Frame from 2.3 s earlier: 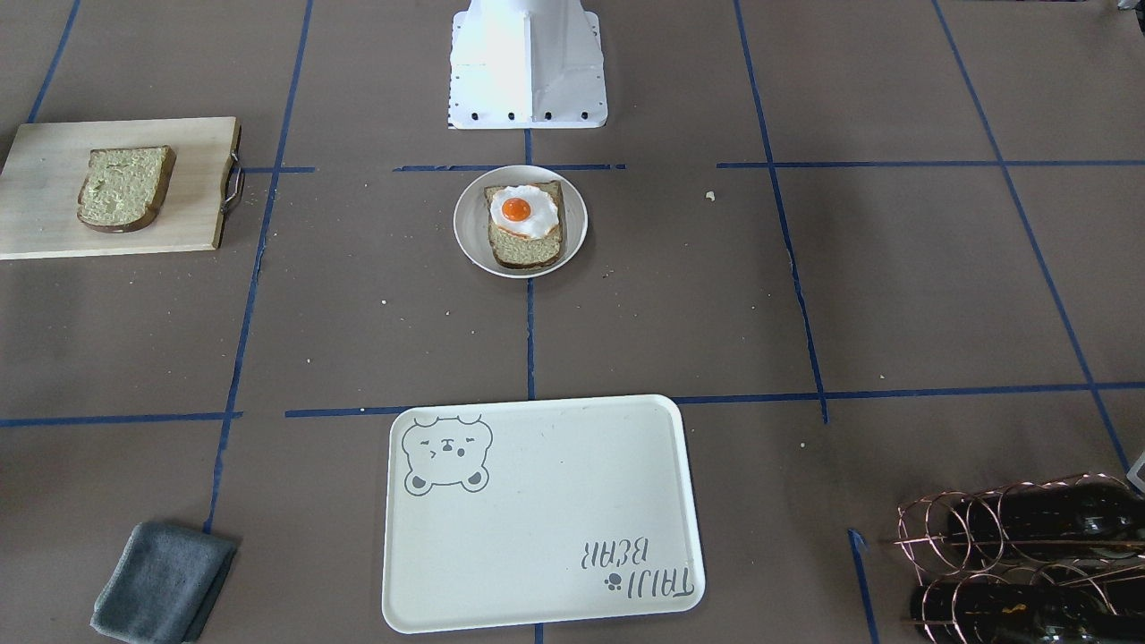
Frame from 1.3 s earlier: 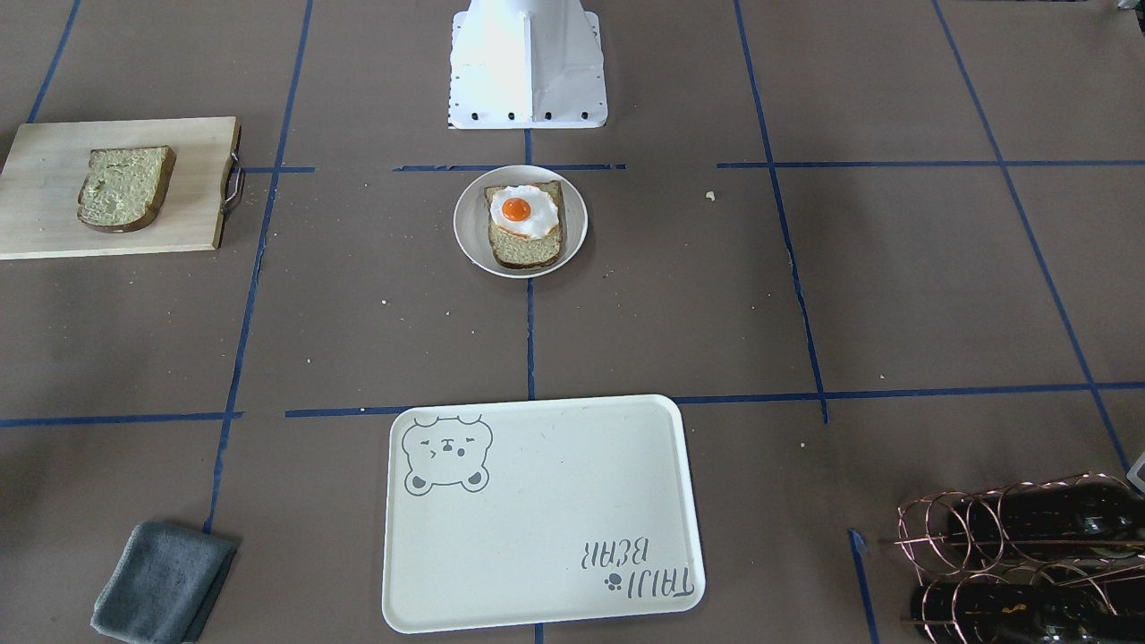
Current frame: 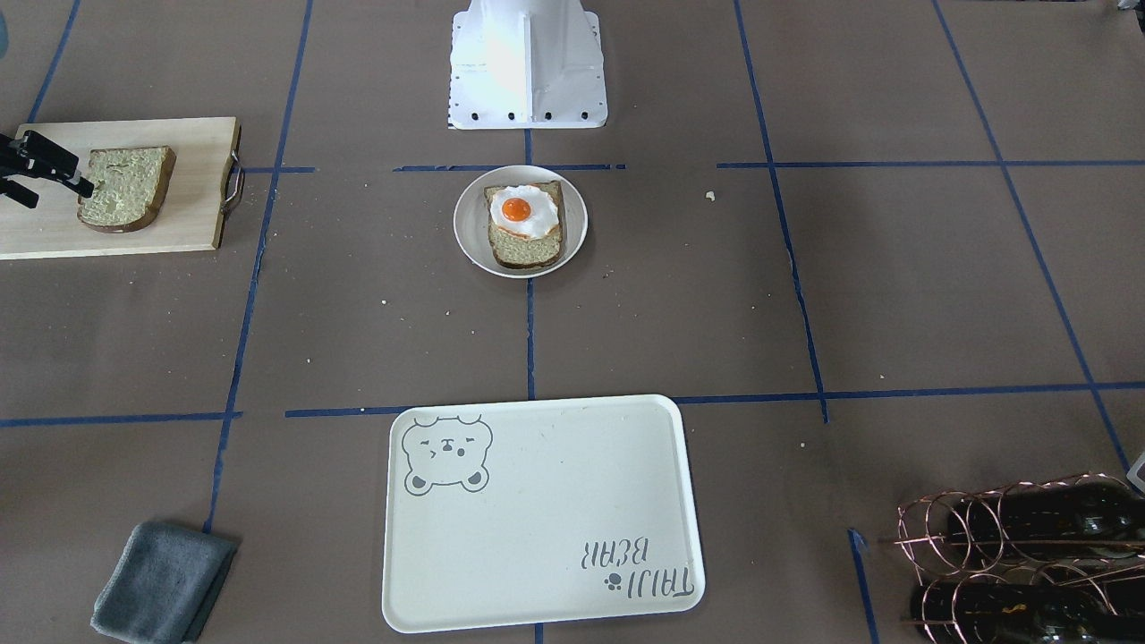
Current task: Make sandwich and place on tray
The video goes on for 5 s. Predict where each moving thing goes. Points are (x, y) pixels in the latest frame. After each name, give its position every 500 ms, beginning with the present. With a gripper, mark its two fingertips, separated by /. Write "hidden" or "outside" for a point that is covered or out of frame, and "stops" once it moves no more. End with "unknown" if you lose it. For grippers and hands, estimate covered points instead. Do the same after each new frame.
top bread slice: (125, 188) (125, 188) (125, 188) (125, 188) (124, 188) (122, 188) (142, 191) (209, 204) (276, 217) (380, 221) (505, 220)
robot's right gripper: (91, 194)/(40, 204) (106, 190)/(58, 195) (105, 181)/(64, 184) (105, 182)/(69, 185) (104, 184)/(75, 186) (99, 185)/(85, 186) (101, 185)/(96, 185) (127, 172)/(123, 173) (214, 198)/(211, 199) (366, 226)/(363, 227) (482, 212)/(478, 213)

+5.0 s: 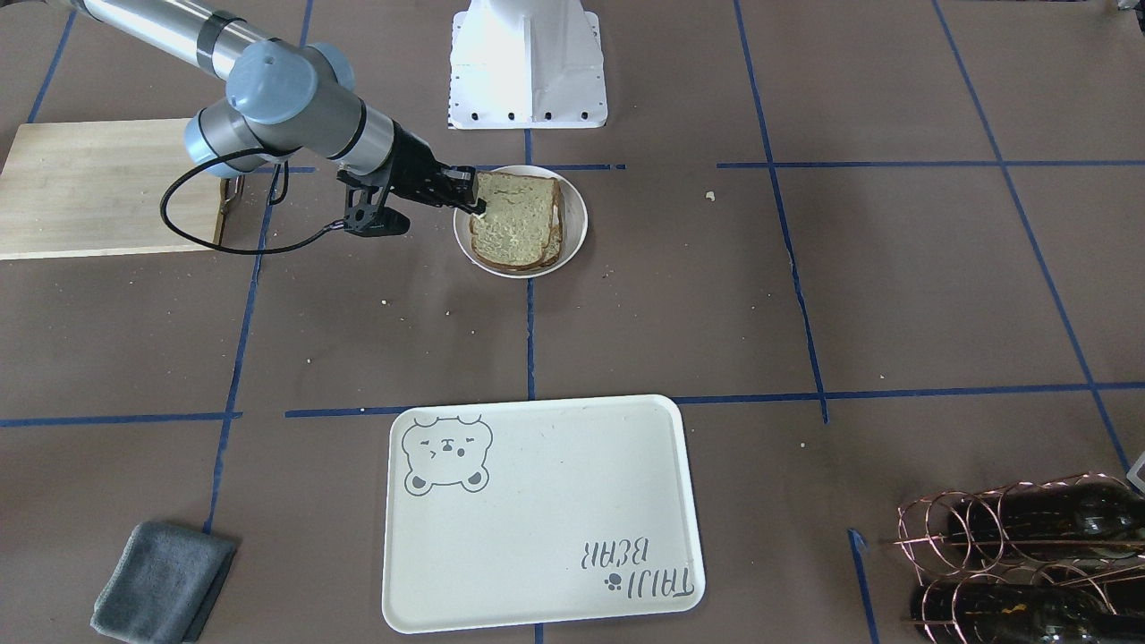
robot's left gripper: outside outside outside outside outside/(1101, 234) (929, 246)/(874, 228) (723, 224)/(678, 216) (630, 216)/(599, 213) (596, 205)/(575, 204) (586, 209)/(567, 208) (582, 214)/(568, 213)
robot's right gripper: (484, 211)/(481, 212) (492, 204)/(488, 204) (491, 201)/(487, 202) (494, 200)/(482, 201) (473, 204)/(427, 207) (336, 240)/(294, 237) (244, 263)/(201, 262) (218, 282)/(173, 282) stops

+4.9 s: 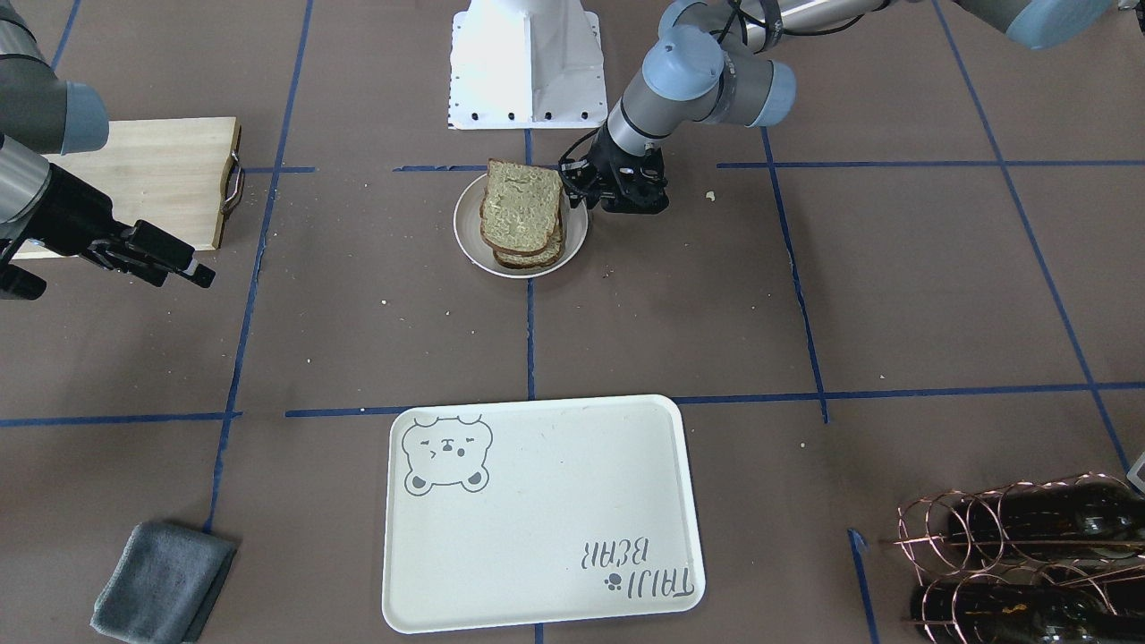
top bread slice: (521, 207) (512, 210) (504, 213) (502, 262) (510, 379) (521, 465) (529, 490) (531, 501) stops
round white plate: (521, 222) (514, 225) (507, 229) (507, 277) (516, 389) (529, 473) (537, 499) (537, 508) stops
bottom bread slice: (524, 225) (517, 229) (510, 232) (511, 280) (521, 392) (532, 476) (537, 499) stops
robot's left gripper: (583, 212)/(567, 211) (579, 216)/(568, 216) (566, 214)/(563, 214) (559, 233)/(557, 233) (556, 352)/(554, 353) (570, 429)/(568, 431) (571, 441)/(569, 443) (575, 439)/(567, 447) (650, 420)/(636, 429) (804, 391)/(786, 392) (1016, 361)/(993, 356)
robot's right gripper: (213, 282)/(169, 281) (211, 280)/(167, 280) (212, 279)/(168, 279) (214, 279)/(170, 279) (214, 282)/(169, 281) (215, 281)/(170, 281) (216, 283)/(171, 283) (216, 283)/(171, 283) (212, 287)/(167, 286) (151, 307)/(98, 309) outside

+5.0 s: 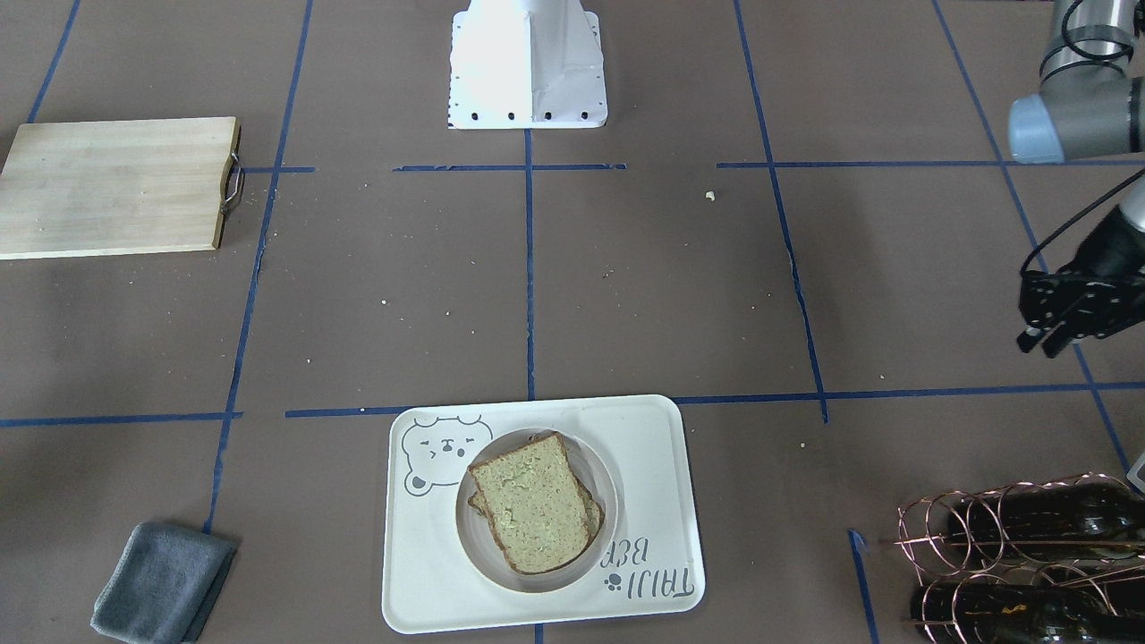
robot's left gripper: (1033, 359)/(1010, 354) outside outside outside outside outside outside outside outside outside outside

